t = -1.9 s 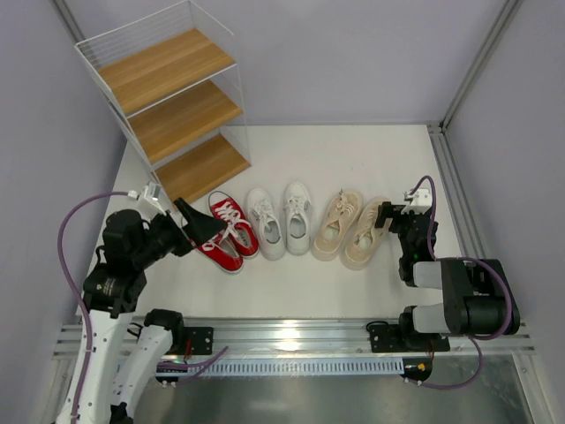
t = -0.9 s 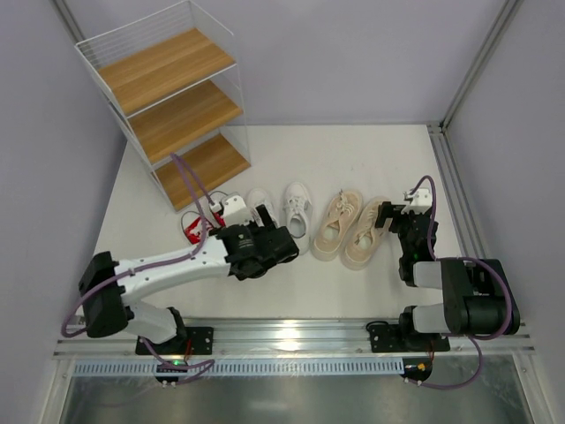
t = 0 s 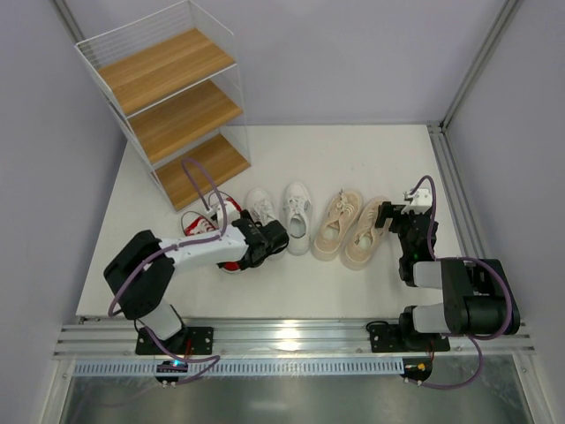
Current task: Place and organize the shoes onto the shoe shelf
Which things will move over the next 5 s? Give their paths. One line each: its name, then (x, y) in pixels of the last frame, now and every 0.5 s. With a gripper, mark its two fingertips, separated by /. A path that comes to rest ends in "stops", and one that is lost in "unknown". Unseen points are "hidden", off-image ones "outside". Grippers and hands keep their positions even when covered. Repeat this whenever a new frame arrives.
red sneaker: (212, 242) (212, 242) (212, 242) (210, 239) (208, 231) (196, 205) (197, 189) (196, 189) (195, 188) (195, 184) (194, 183)
red sneaker: (233, 224) (233, 224) (233, 224) (230, 223) (232, 217) (218, 194) (217, 177) (215, 176) (215, 175) (215, 171) (215, 170)
left gripper: (246, 213)/(221, 238) (246, 223)/(221, 247) (244, 226)/(221, 247) (234, 232)/(225, 240) (229, 226)/(221, 231) (215, 199)/(207, 204) (214, 184)/(206, 189) (213, 183)/(205, 188) (213, 182)/(205, 188) (213, 179)/(205, 184) (213, 177)/(205, 183)

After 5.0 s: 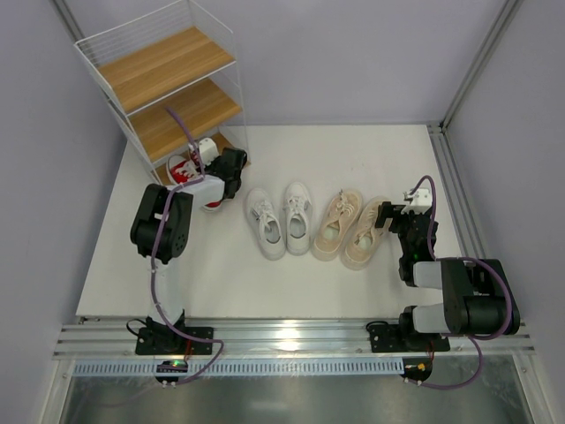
white sneaker: (266, 223) (266, 223) (266, 223) (266, 223) (266, 223) (266, 223) (268, 220) (260, 203) (222, 165) (185, 142) (179, 129)
white sneaker: (298, 218) (298, 218) (298, 218) (298, 218) (298, 218) (298, 218) (296, 218) (287, 201) (253, 158) (218, 129) (207, 116)
left gripper: (213, 178)/(205, 183) (221, 166)/(195, 180) (224, 161)/(193, 176) (230, 155)/(199, 175) (284, 184)/(244, 195) (298, 207)/(263, 214) (291, 220)/(274, 223) (279, 208)/(270, 210) (244, 170)/(234, 174) (209, 142)/(198, 147) (200, 127)/(189, 132)

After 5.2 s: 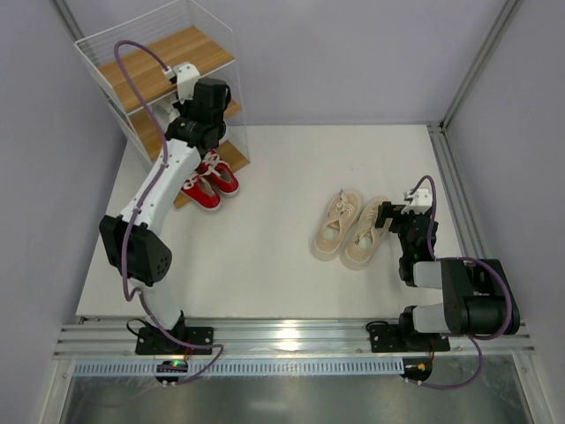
beige sneaker: (366, 233) (366, 233) (366, 233) (366, 233) (366, 233) (366, 233) (366, 233) (366, 233) (367, 235) (369, 241) (368, 247)
left gripper: (196, 120)/(185, 125) (206, 104)/(177, 112) (213, 88)/(166, 99) (237, 99)/(187, 108) (299, 164)/(259, 161) (347, 236)/(321, 216) (364, 247)/(334, 221) (365, 244)/(336, 219) (362, 246)/(334, 220) (356, 254)/(331, 218) (353, 257)/(333, 219)

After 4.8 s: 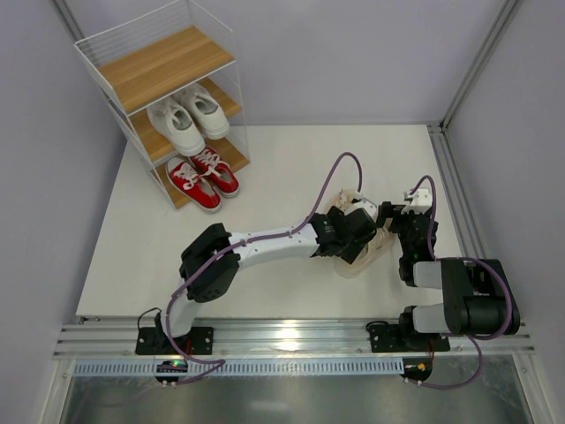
beige sneaker: (335, 223) (335, 223) (342, 223) (299, 224) (273, 229) (266, 232) (265, 228) (264, 222) (273, 207) (278, 134) (162, 60)
beige sneaker: (368, 247) (368, 247) (366, 244) (326, 234) (302, 228) (296, 226) (295, 223) (294, 217) (307, 206) (322, 141) (220, 47)
left gripper: (352, 258)/(331, 218) (354, 256)/(335, 220) (353, 240)/(344, 231) (315, 236)/(306, 232) (293, 232)/(282, 231) (303, 222)/(270, 225) (292, 226)/(272, 228) (285, 224)/(275, 225) (295, 212)/(285, 212) (303, 152)/(292, 150) (201, 72)/(187, 76)

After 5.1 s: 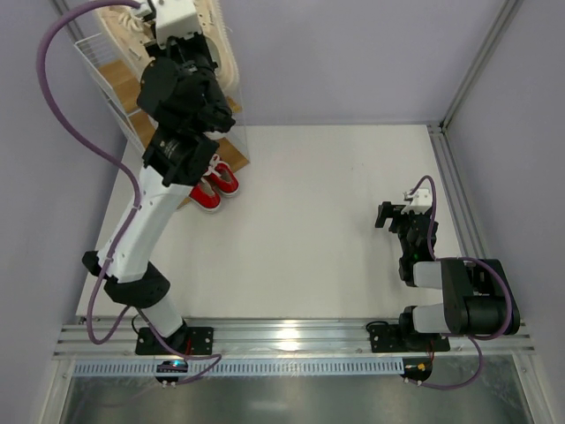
beige sneaker: (146, 51) (142, 53) (144, 53) (146, 57) (143, 59) (146, 59) (154, 67) stops
beige sneaker: (205, 35) (186, 41) (185, 41) (186, 45) (184, 45) (186, 47) (191, 56) stops
left gripper: (186, 62)/(172, 66) (180, 64)/(168, 69) (179, 64)/(168, 69) (181, 66)/(170, 71) (180, 67)/(168, 72) (184, 61)/(166, 67) (200, 33)/(149, 42) (198, 15)/(132, 28) (209, 28)/(192, 29) (239, 69)/(234, 65) (238, 81)/(233, 78)

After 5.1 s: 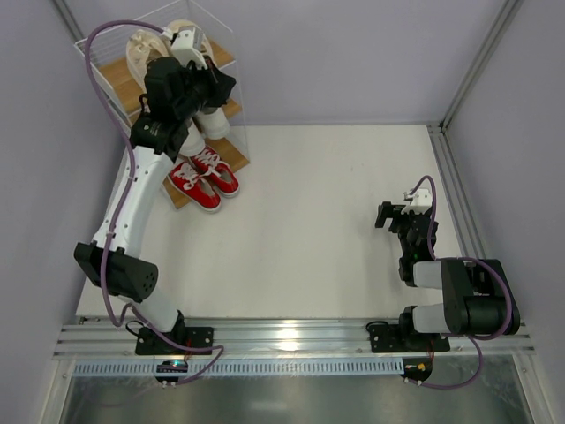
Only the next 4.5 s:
left gripper: (236, 82)/(231, 79) (233, 70)/(229, 66) (218, 77)/(214, 74) (193, 120)/(189, 116) (165, 145)/(161, 142) (178, 132)/(173, 129) (182, 122)/(177, 118) (187, 145)/(174, 133) (209, 198)/(183, 168) (210, 231)/(191, 194)

